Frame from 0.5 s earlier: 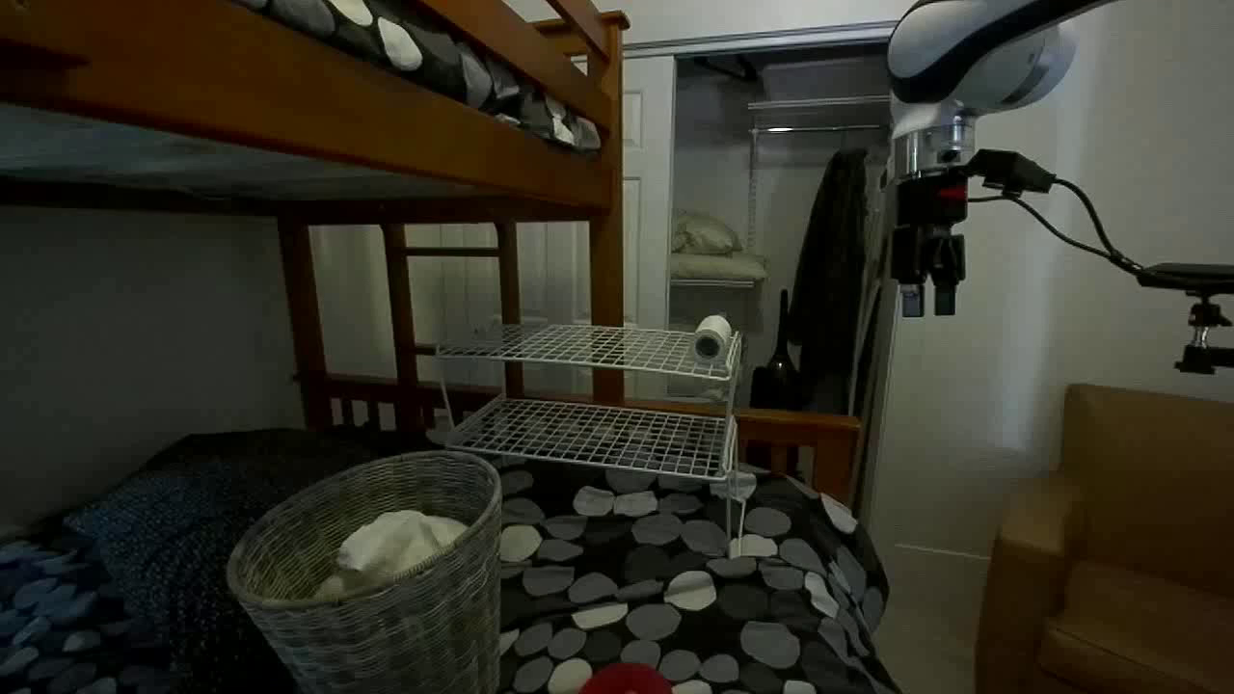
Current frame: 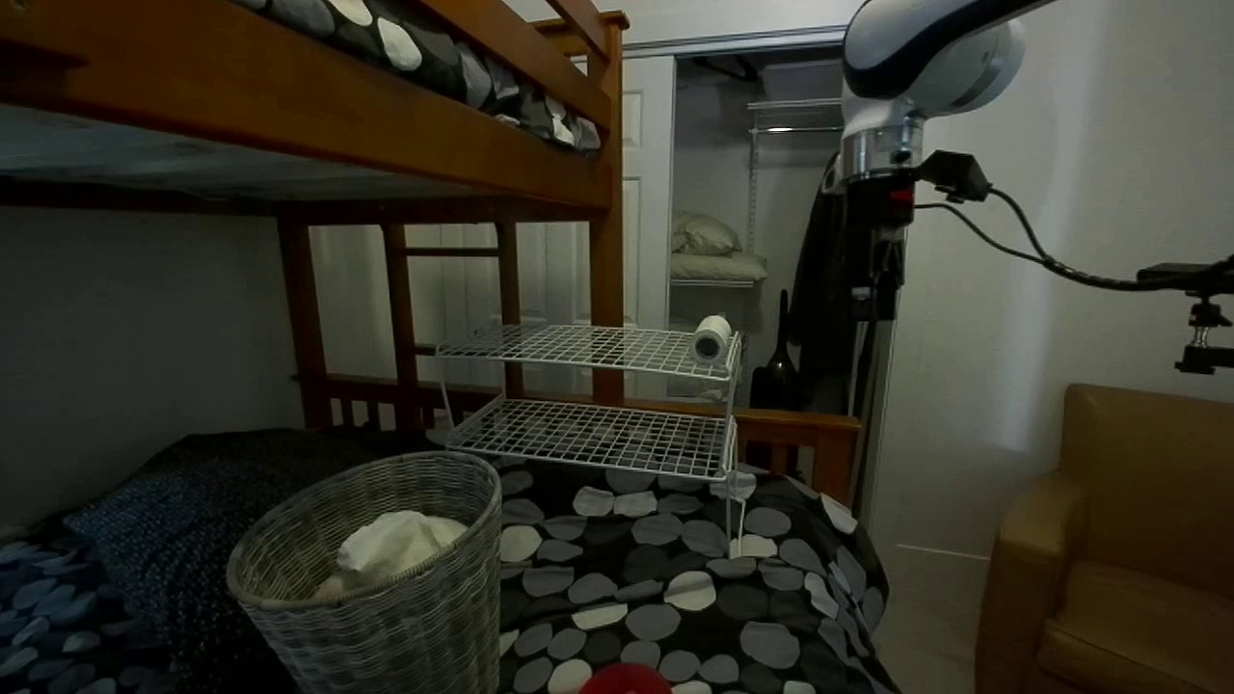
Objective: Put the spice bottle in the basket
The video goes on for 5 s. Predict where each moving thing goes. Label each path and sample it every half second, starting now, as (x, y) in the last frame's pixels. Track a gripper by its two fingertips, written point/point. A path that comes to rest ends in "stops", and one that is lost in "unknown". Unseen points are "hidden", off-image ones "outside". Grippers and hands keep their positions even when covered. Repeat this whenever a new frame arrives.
gripper: (886, 321)/(866, 322) (791, 332)/(780, 335) (796, 329)/(784, 332) (767, 371)/(749, 381) (813, 423)/(826, 442) (767, 462)/(764, 496) (757, 601)/(729, 663) (699, 593)/(665, 651) (668, 668)/outside outside outside

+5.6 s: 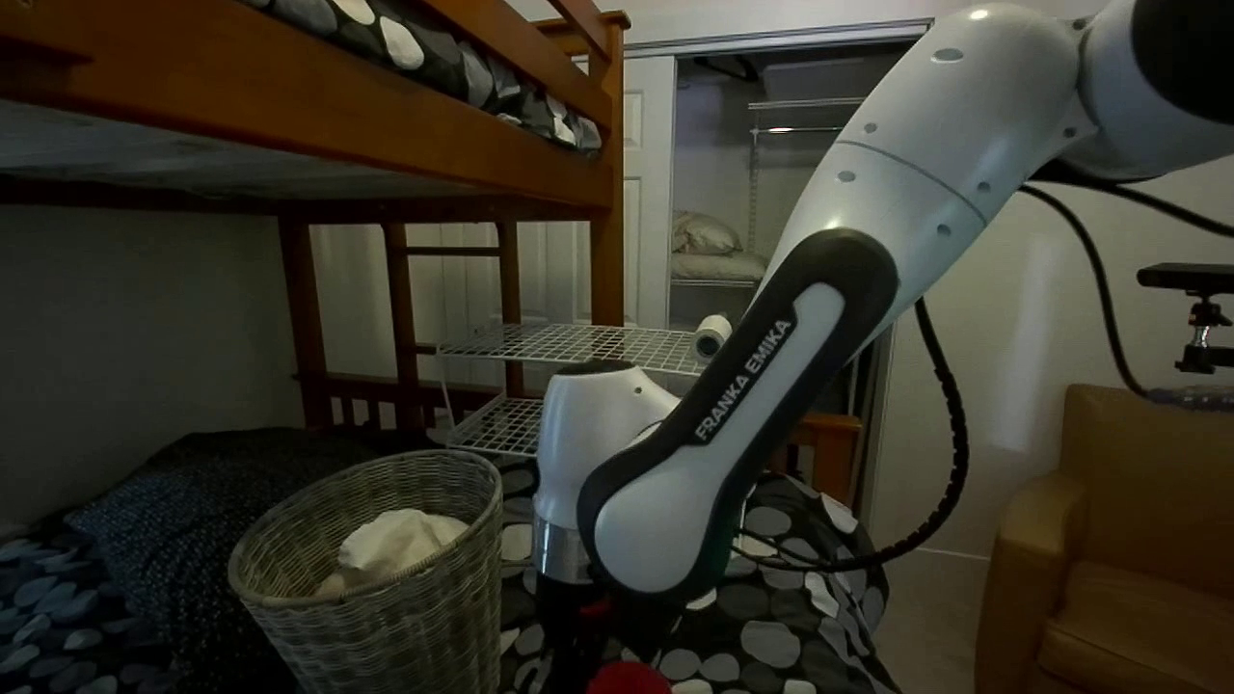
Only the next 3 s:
clear plastic bottle: hidden hidden hidden (484, 521) (443, 393) (420, 505) (411, 557)
gripper: outside (587, 609)/(587, 610) (523, 540)/(522, 541) (489, 452)/(489, 452) (456, 344)/(456, 344) (455, 381)/(431, 380) (543, 450)/(498, 469)

